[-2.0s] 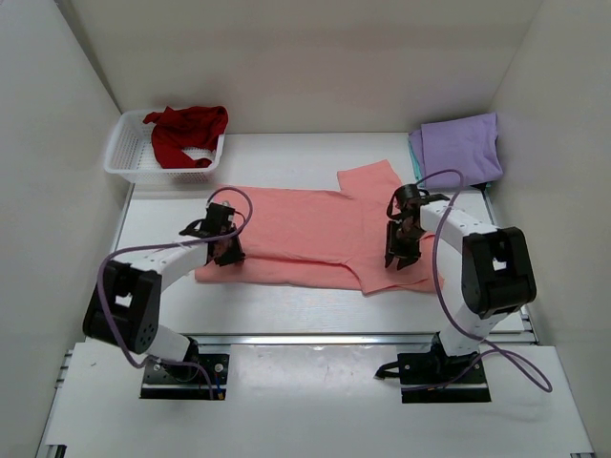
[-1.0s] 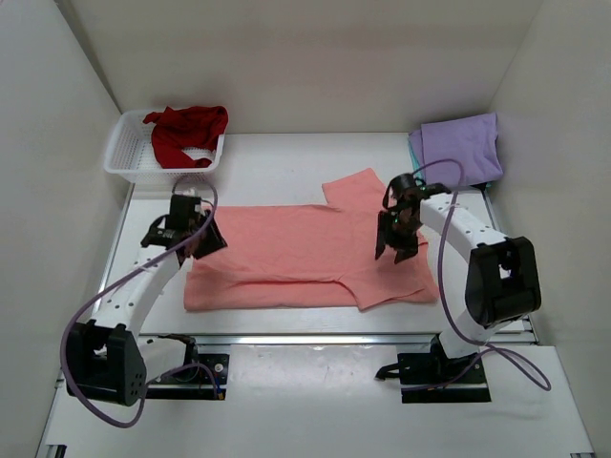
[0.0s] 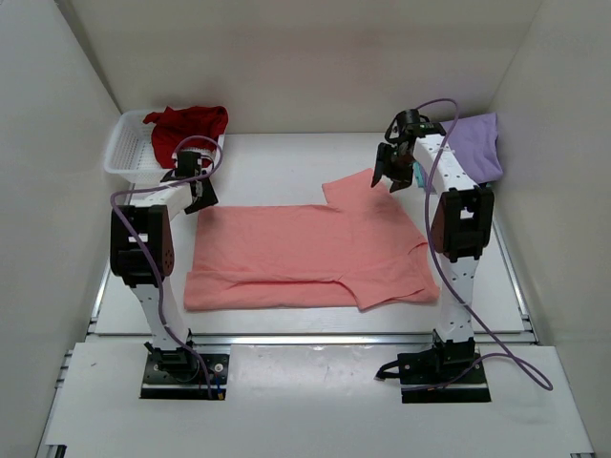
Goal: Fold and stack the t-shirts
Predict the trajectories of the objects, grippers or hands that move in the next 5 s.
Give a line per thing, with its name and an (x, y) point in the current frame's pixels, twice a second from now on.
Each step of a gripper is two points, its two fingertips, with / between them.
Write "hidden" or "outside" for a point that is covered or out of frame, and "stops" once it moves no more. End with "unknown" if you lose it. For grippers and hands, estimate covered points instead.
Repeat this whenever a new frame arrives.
salmon pink t-shirt: (315, 250) (315, 250) (315, 249) (314, 248) (315, 247) (311, 256) (311, 263) (309, 267) stops
robot's left gripper: (196, 209)/(212, 203) (207, 213)/(207, 213) (209, 212)/(210, 212) (206, 212)/(206, 212) (204, 212)/(205, 212) (203, 218)/(204, 217) (202, 241)/(202, 241) (193, 245)/(194, 245) (191, 245)/(192, 245) (178, 268)/(197, 259) (178, 237)/(192, 231)
robot's right gripper: (375, 186)/(388, 190) (382, 183)/(395, 188) (378, 186)/(391, 190) (376, 180)/(376, 180) (382, 174)/(382, 174) (393, 224)/(393, 224) (395, 243)/(395, 243) (392, 247)/(392, 247) (393, 244)/(393, 244) (394, 269)/(395, 270) (401, 252)/(407, 254)

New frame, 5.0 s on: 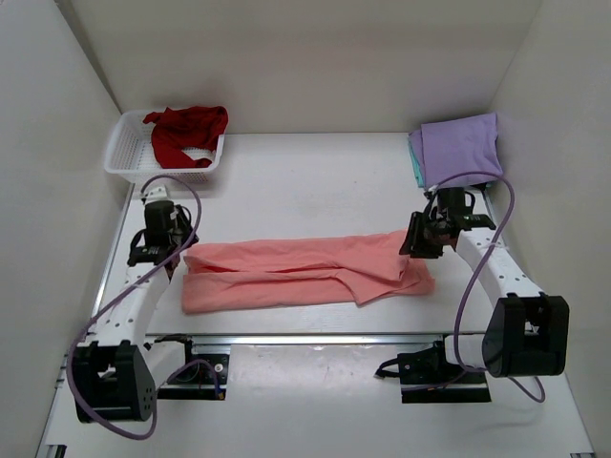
salmon pink t-shirt: (308, 271) (308, 271) (307, 270) (301, 263) (295, 248) (295, 248) (295, 248) (296, 246) (307, 240) (318, 237) (327, 236)
robot's left gripper: (178, 237)/(192, 231) (207, 260)/(210, 259) (212, 262)/(216, 260) (239, 286)/(242, 285) (246, 273)/(254, 270) (272, 207)/(279, 204) (304, 209)/(309, 208) (304, 203)/(309, 201) (292, 188)/(298, 185) (297, 184)/(303, 181) (281, 215)/(289, 212)
robot's right gripper: (401, 252)/(407, 254) (386, 255)/(392, 257) (377, 267)/(387, 270) (360, 225)/(371, 228) (342, 175)/(355, 176) (328, 234)/(328, 234) (278, 294)/(278, 294) (295, 292)/(295, 292) (334, 280)/(334, 280) (353, 275)/(353, 275) (362, 276)/(370, 275)

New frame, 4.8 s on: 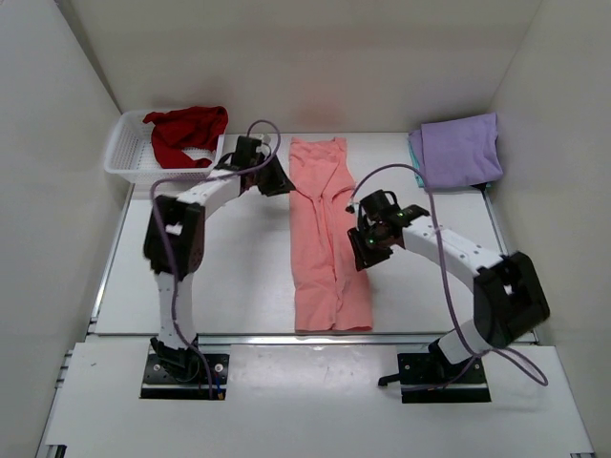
salmon pink t-shirt: (327, 236) (327, 236) (327, 236) (327, 236) (327, 239) (327, 222) (327, 212) (325, 208) (321, 203) stops
robot's left gripper: (289, 191)/(295, 187) (292, 285)/(305, 284) (297, 309)/(311, 309) (297, 324)/(311, 325) (304, 330)/(305, 330) (299, 281)/(299, 281) (302, 237)/(303, 236) (299, 222)/(303, 219) (295, 204)/(299, 197) (292, 205)/(296, 192) (294, 212)/(299, 198)
robot's right gripper: (359, 268)/(363, 266) (362, 309)/(374, 310) (360, 321)/(373, 324) (359, 321)/(369, 323) (365, 330)/(365, 330) (364, 293)/(364, 293) (357, 239)/(357, 239) (354, 219)/(357, 219) (363, 203)/(367, 205) (351, 211)/(359, 214) (357, 216)/(366, 219)

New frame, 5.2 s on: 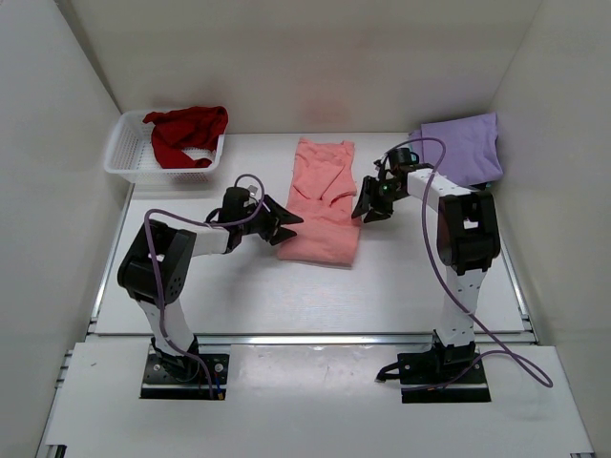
robot's left gripper: (295, 233)/(302, 219) (287, 239)/(295, 225) (285, 243)/(293, 229) (277, 257)/(288, 244) (279, 253)/(294, 241) (281, 255)/(296, 243) (285, 256)/(298, 247) stops
robot's right gripper: (354, 216)/(363, 219) (355, 214)/(356, 214) (353, 208)/(353, 208) (348, 177)/(352, 179) (358, 233)/(366, 236) (359, 239)/(372, 248) (360, 237)/(370, 247) (361, 218)/(361, 218) (356, 189)/(356, 189) (357, 182)/(367, 186) (366, 236)/(378, 244)

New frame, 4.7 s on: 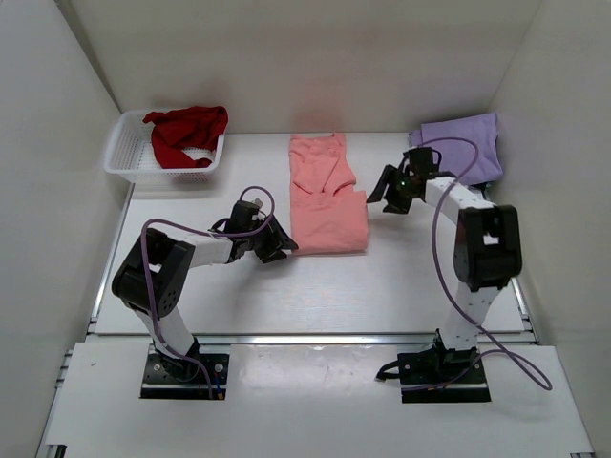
salmon pink t-shirt: (326, 196) (326, 196) (326, 196) (325, 197) (323, 218) (320, 256) (320, 254) (316, 230) (315, 225) (312, 224) (328, 205)
robot's left gripper: (285, 255)/(297, 246) (291, 254)/(303, 245) (297, 251)/(299, 250) (297, 252)/(298, 251) (290, 264)/(292, 263) (278, 303)/(280, 302) (278, 293)/(280, 292) (287, 196)/(290, 190) (283, 195)/(293, 173) (289, 220)/(302, 199) (278, 218)/(292, 198)
robot's right gripper: (368, 201)/(381, 208) (358, 242)/(370, 253) (360, 234)/(371, 244) (356, 242)/(366, 253) (352, 257)/(352, 257) (359, 316)/(359, 316) (363, 304)/(363, 304) (358, 199)/(361, 204) (359, 190)/(371, 200) (328, 219)/(345, 230) (336, 208)/(337, 209)

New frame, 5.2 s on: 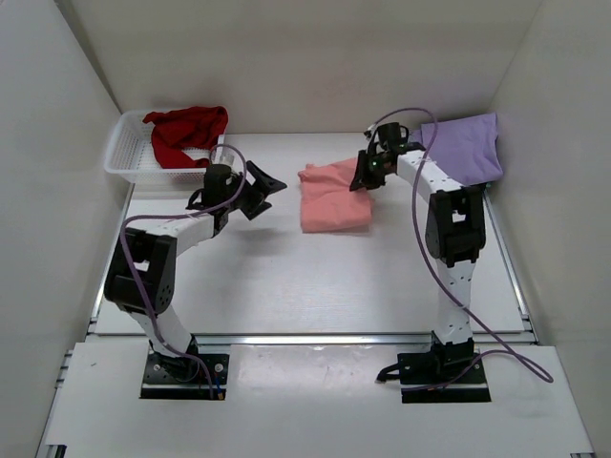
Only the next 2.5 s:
salmon pink t-shirt: (336, 196) (423, 155) (450, 149) (456, 145) stops
robot's left gripper: (270, 204)/(285, 185) (257, 233)/(275, 217) (254, 235)/(274, 222) (255, 236)/(275, 224) (250, 235)/(272, 224) (265, 226)/(281, 216)
robot's right gripper: (353, 188)/(355, 188) (428, 146)/(430, 146) (467, 144)/(468, 144) (473, 130)/(484, 128) (460, 138)/(495, 138) (385, 215)/(419, 210)

